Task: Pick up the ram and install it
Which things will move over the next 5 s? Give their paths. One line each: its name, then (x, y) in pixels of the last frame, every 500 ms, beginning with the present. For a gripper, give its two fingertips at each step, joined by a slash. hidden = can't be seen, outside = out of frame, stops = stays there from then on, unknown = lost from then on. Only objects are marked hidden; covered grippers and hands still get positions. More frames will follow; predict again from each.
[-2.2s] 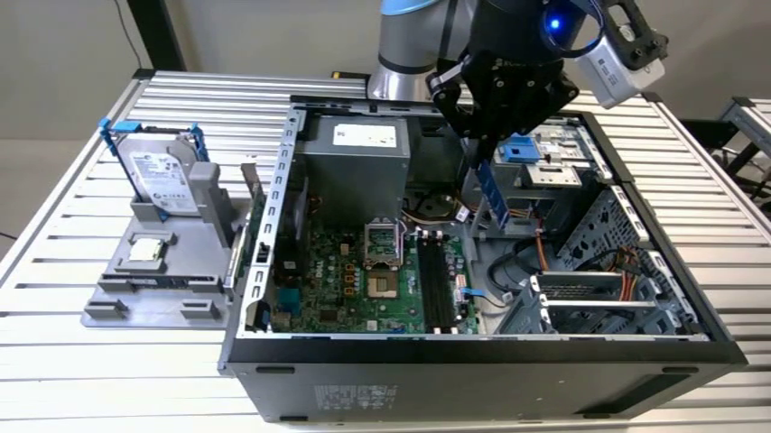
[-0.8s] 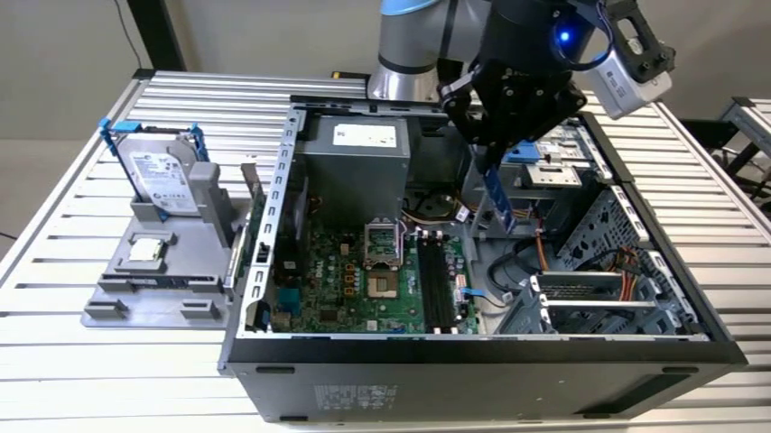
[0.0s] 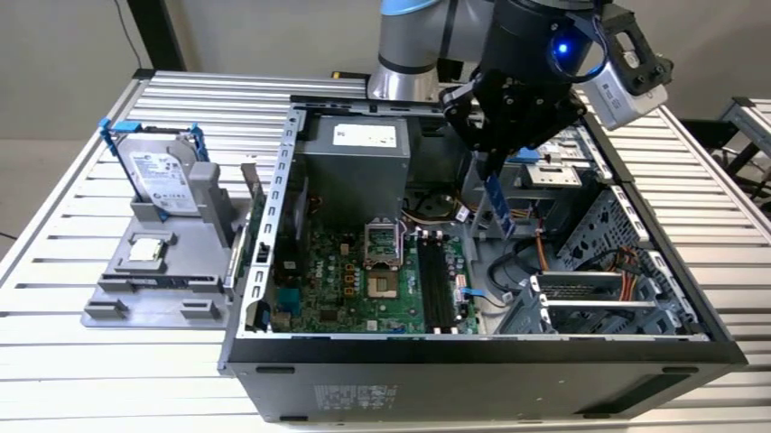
blue RAM stick: (496, 197) (496, 200) (496, 203) (495, 206) (493, 210) (490, 214) (489, 218) (487, 223) (485, 227) (482, 232) (479, 238)
gripper: (487, 175)/(487, 175) (487, 178)/(487, 178) (488, 182)/(488, 182) (487, 186)/(487, 186) (486, 191)/(486, 191) (484, 197)/(484, 197) (483, 201)/(483, 201) (484, 205)/(484, 205) (483, 210)/(483, 210) (481, 215)/(481, 215) (478, 220)/(478, 220)

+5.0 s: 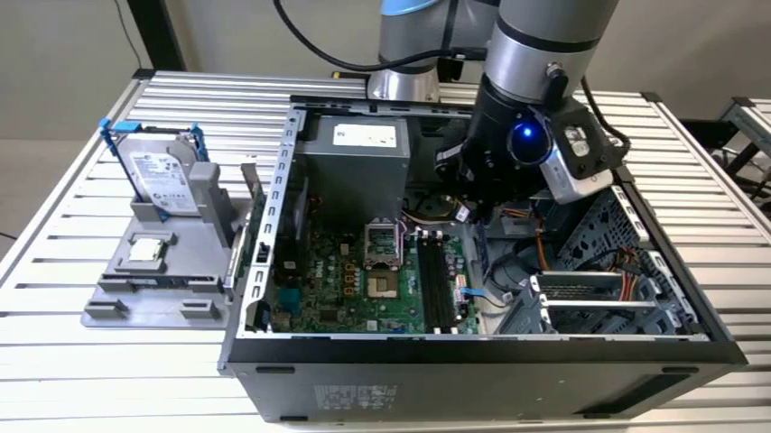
blue RAM stick: (479, 238) (476, 243) (473, 247) (469, 253) (466, 257) (464, 261) (461, 265) (460, 266) (459, 268) stops
gripper: (478, 220)/(478, 220) (475, 224)/(475, 224) (471, 229)/(471, 229) (467, 233)/(467, 233) (464, 238)/(464, 238) (462, 242)/(462, 242) (461, 246)/(461, 246) (460, 247)/(460, 247) (459, 248)/(459, 248) (458, 252)/(458, 252) (456, 255)/(456, 255)

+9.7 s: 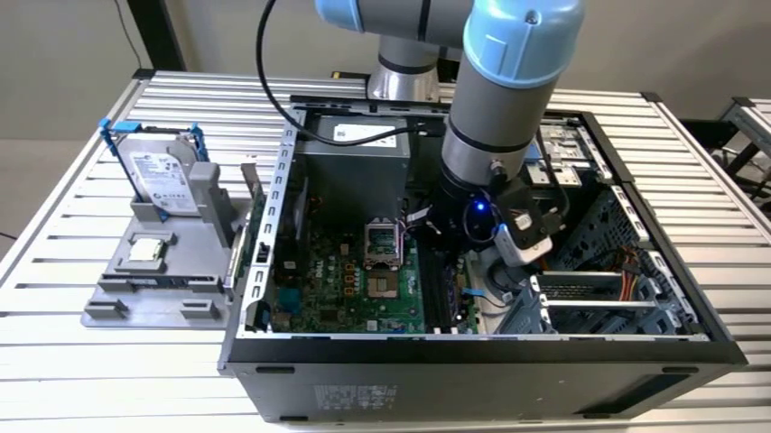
gripper: (448, 263)/(448, 263) (448, 264)/(448, 264) (447, 265)/(447, 265) (447, 266)/(447, 266) (446, 266)/(446, 266) (480, 260)/(416, 261) (484, 252)/(418, 252) (488, 242)/(421, 242) (457, 247)/(449, 247) stops

